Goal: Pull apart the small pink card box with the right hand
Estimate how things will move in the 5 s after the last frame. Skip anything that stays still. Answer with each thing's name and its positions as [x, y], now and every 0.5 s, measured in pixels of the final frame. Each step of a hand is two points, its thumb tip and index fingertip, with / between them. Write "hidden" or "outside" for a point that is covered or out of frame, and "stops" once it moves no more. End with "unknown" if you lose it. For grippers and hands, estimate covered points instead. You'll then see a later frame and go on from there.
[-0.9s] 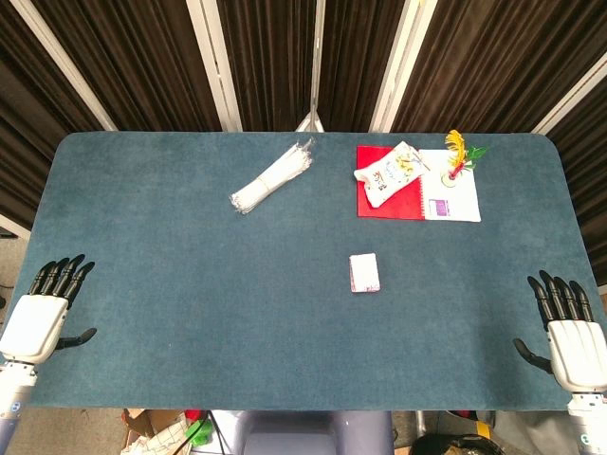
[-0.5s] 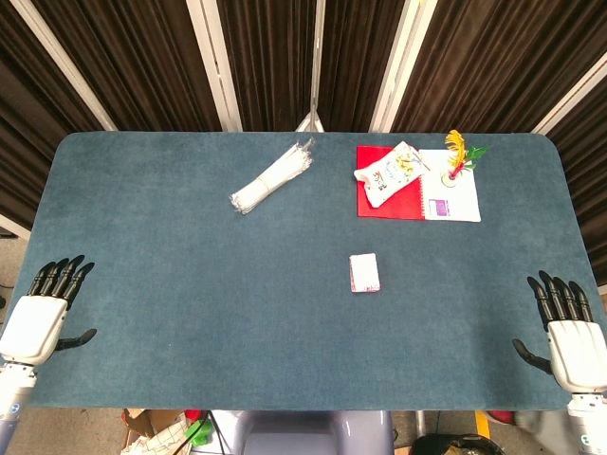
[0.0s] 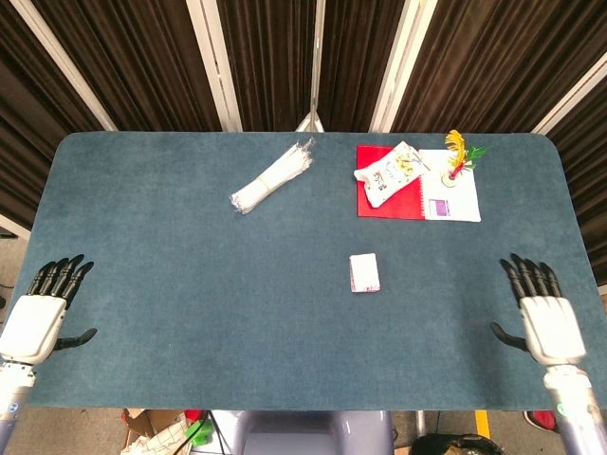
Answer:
pink patterned card stack: [364, 272] [364, 272] [364, 272] [364, 272] [364, 272] [362, 276] [368, 272] [398, 275] [402, 276] [401, 276] [388, 279]
pink patterned card stack: [364, 273] [364, 273] [364, 273] [364, 273] [364, 273] [362, 276] [368, 273] [398, 275] [401, 277] [400, 277] hidden
right robot hand: [493, 324]/[502, 261] [422, 302]/[413, 244] [387, 300]/[374, 244] [367, 299]/[354, 248] [363, 298]/[352, 251] [362, 298]/[354, 256] [369, 295]/[359, 251] [398, 298]/[390, 253] [401, 300]/[395, 250] [400, 298]/[395, 253] [388, 301]/[381, 256]

